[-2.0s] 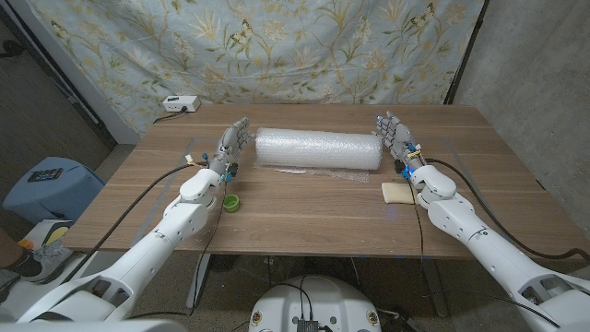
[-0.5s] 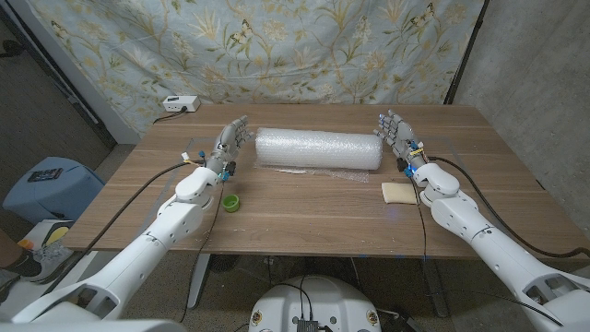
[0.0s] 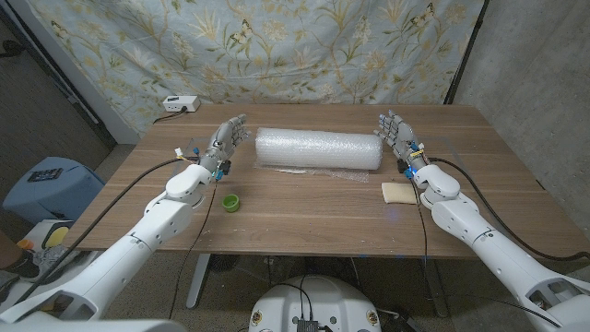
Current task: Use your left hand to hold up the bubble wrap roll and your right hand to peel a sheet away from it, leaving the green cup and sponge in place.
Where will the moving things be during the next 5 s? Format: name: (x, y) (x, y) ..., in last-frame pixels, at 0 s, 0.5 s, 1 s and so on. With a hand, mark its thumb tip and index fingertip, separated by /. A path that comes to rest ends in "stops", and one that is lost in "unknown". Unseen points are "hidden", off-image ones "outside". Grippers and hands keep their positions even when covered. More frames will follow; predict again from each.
left robot hand: (250, 133)/(245, 115) (251, 128)/(247, 113) (255, 122)/(258, 108) (259, 116)/(269, 104) (268, 112)/(281, 103) (278, 108)/(293, 102) (286, 105)/(301, 107) (292, 107)/(306, 114) (293, 111)/(306, 121) (294, 114)/(309, 129) (295, 118)/(312, 134)
right robot hand: (374, 132)/(390, 112) (374, 130)/(390, 110) (375, 128)/(392, 108) (376, 125)/(393, 106) (378, 123)/(396, 104) (381, 122)/(399, 102) (381, 120)/(400, 102) (382, 120)/(401, 102) stops

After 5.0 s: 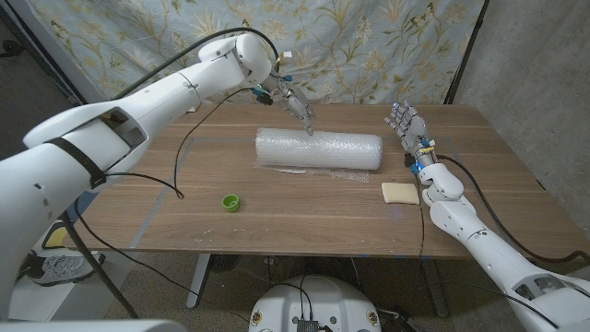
left robot hand: (295, 118)/(312, 134) (297, 119)/(314, 137) (299, 119)/(317, 139) (301, 121)/(319, 142) (305, 126)/(321, 146) (305, 128)/(321, 147) (303, 127)/(319, 145) (303, 125)/(318, 143) (304, 126)/(320, 144) (307, 128)/(323, 146) (309, 130)/(324, 147)

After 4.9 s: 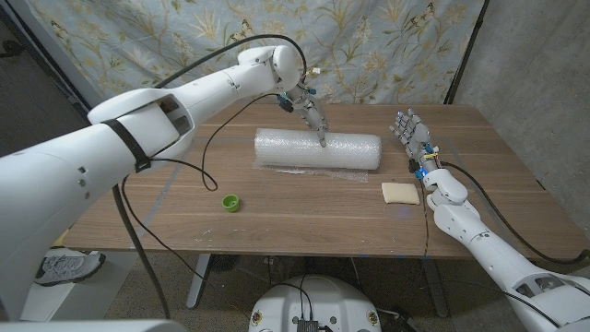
bubble wrap roll: (318, 150) (317, 150) (317, 151) (317, 151) (317, 151) (316, 152) (313, 152) (310, 153) (307, 152) (304, 150) (303, 147)
left robot hand: (309, 130)/(324, 147) (308, 131)/(324, 149) (309, 132)/(324, 149) (311, 134)/(326, 152) (312, 137)/(327, 157) (312, 140)/(326, 159) (310, 143)/(322, 160) (308, 146)/(319, 161) (305, 145)/(316, 159) (302, 141)/(313, 155) (299, 136)/(312, 151)
right robot hand: (390, 127)/(409, 110) (390, 130)/(409, 112) (390, 131)/(410, 113) (391, 134)/(411, 115) (392, 136)/(413, 118) (392, 139)/(413, 120) (391, 141)/(412, 123) stops

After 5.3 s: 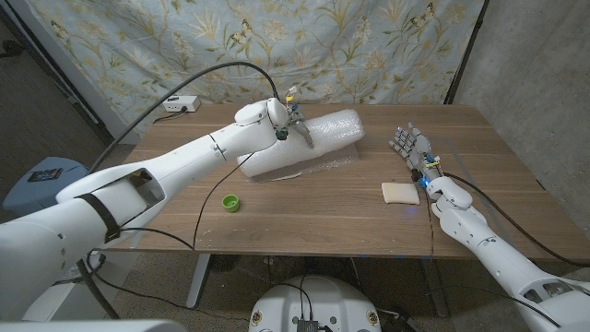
bubble wrap roll: (302, 146) (304, 142) (305, 138) (306, 134) (308, 131) (312, 127) (316, 124) (318, 122) (320, 122) (322, 124) (323, 126)
left robot hand: (299, 134)/(313, 148) (299, 132)/(314, 141) (300, 129)/(316, 135) (301, 127)/(317, 128) (302, 125)/(319, 124) (305, 122)/(320, 118) (307, 121)/(321, 113) (309, 121)/(321, 109) (309, 122)/(320, 108) (311, 124)/(320, 109) (312, 126)/(321, 111)
right robot hand: (389, 143)/(409, 124) (388, 142)/(409, 122) (388, 140)/(408, 121) (387, 139)/(407, 120) (388, 130)/(408, 109) (389, 125)/(409, 105) (386, 124)/(406, 104) (382, 125)/(401, 104) stops

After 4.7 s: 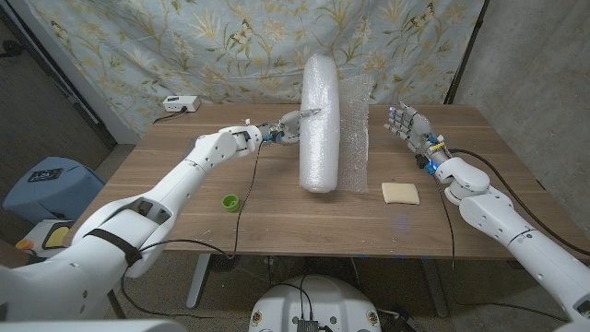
bubble wrap roll: (323, 125) (324, 127) (324, 131) (325, 132) (326, 133) (328, 133) (330, 133) stops
right robot hand: (384, 125)/(399, 102) (383, 125)/(395, 101) (378, 130)/(383, 107) (375, 131)/(375, 113) (372, 132)/(367, 119) (372, 134)/(360, 122) (374, 137)/(354, 126) (375, 138)/(351, 127) (376, 140)/(350, 130) (377, 142)/(351, 134) (376, 143)/(350, 138)

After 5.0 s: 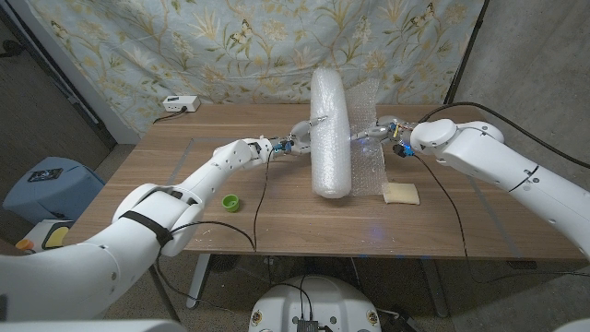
right robot hand: (376, 143)/(350, 138) (376, 144)/(352, 141) (376, 145)/(353, 143) (377, 146)/(355, 144) (378, 148)/(357, 146) (378, 150)/(359, 148) (377, 150)/(359, 148) (377, 151)/(360, 148) (379, 152)/(362, 148) stops

